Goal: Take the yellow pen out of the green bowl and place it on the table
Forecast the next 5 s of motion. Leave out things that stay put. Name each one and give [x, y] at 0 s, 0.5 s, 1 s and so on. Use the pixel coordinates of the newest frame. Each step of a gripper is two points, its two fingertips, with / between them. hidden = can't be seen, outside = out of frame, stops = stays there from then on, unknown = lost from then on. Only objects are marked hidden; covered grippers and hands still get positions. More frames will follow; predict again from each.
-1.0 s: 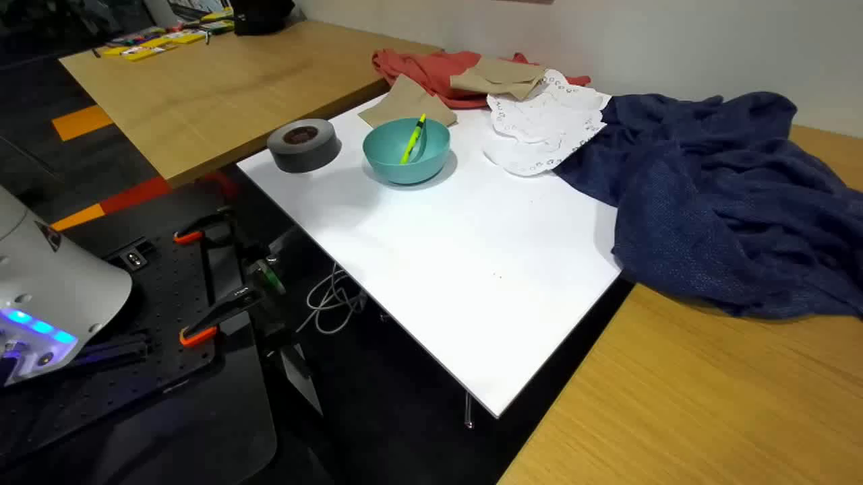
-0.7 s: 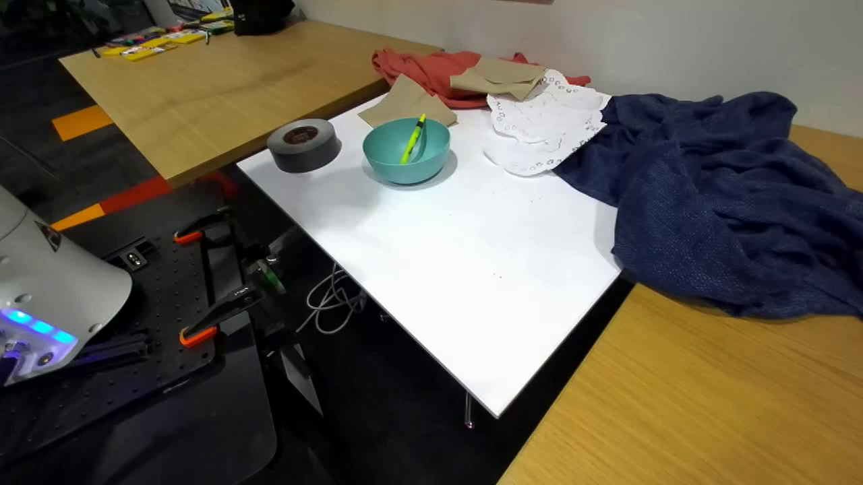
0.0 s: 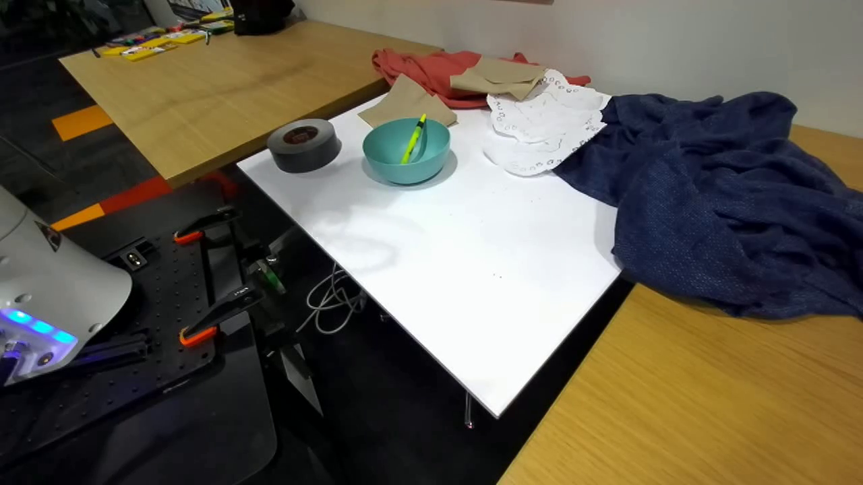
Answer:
gripper: outside outside outside outside [388, 19]/[351, 12] [395, 80]/[359, 67] [410, 107]/[375, 95] [421, 128]/[385, 118] [426, 138]/[391, 128] [419, 144]/[403, 139] [416, 141]/[410, 139]

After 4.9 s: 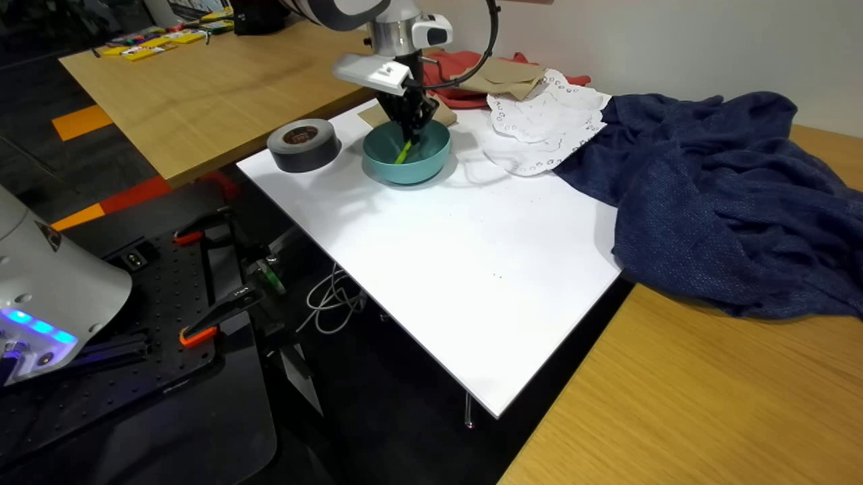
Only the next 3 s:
yellow pen: [410, 143] [424, 119] [432, 115] [440, 113] [431, 156] [428, 198] [440, 224]
gripper: [415, 142]/[409, 140] [429, 115]/[424, 113] [451, 68]/[446, 67] [447, 106]/[444, 104] [426, 160]/[425, 156] [429, 195]/[430, 188] [433, 201]/[438, 175]

